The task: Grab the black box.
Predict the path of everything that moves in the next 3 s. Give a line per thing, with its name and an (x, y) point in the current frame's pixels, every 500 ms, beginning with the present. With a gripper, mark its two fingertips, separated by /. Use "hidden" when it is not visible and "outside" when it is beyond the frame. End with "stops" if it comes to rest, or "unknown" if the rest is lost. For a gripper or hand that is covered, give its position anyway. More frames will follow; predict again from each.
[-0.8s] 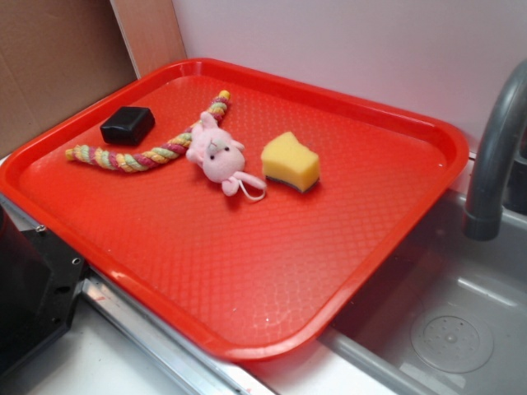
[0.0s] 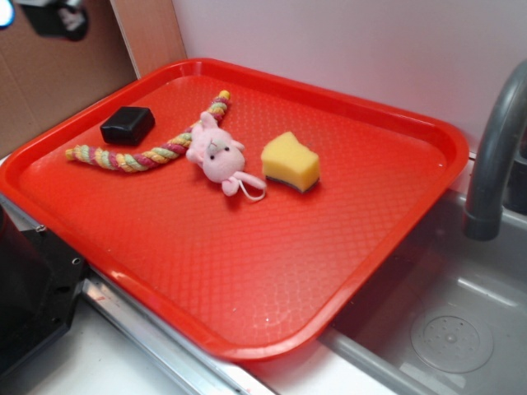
black box: (128, 126) (128, 126) (128, 126) (125, 124) (121, 121) (118, 121) (109, 100)
robot's right gripper: (11, 32)/(70, 40) (51, 46)/(109, 53) (55, 67)/(115, 73) (95, 116)/(149, 124) (99, 125)/(146, 135) (103, 124)/(140, 130) (100, 109)/(134, 113)

